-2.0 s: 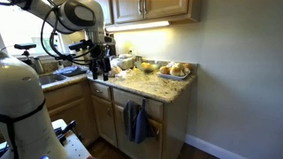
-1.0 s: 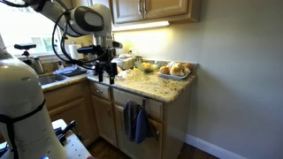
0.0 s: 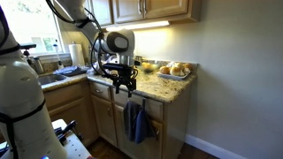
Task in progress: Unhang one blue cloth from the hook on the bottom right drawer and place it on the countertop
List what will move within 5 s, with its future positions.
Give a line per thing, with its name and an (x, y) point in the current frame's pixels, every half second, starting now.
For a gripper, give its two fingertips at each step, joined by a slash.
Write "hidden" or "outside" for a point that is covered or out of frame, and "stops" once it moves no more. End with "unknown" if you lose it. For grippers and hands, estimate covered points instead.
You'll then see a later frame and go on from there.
gripper: (130, 97)/(118, 94) (132, 96)/(121, 94) (138, 106)/(127, 103) (143, 114)/(131, 111) (142, 115)/(131, 112) (143, 122)/(132, 119) (143, 123)/(132, 120) (143, 120)/(132, 117) (144, 120)/(134, 116) (146, 122)/(137, 119) (143, 121)/(140, 120)

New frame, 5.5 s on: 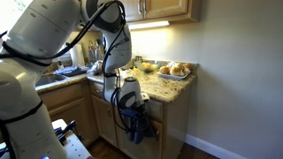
blue cloth: (140, 128) (138, 126) (137, 124) (138, 117) (143, 106) (148, 95) (150, 86) stops
gripper: (141, 121)/(139, 120) (140, 118)/(139, 118) (138, 114)/(137, 113) (140, 105)/(138, 104) (146, 92)/(144, 92) (153, 81)/(151, 82) (154, 74)/(153, 74) (153, 77)/(152, 77) (154, 78)/(149, 81) (155, 77)/(146, 81) (153, 76)/(143, 80)

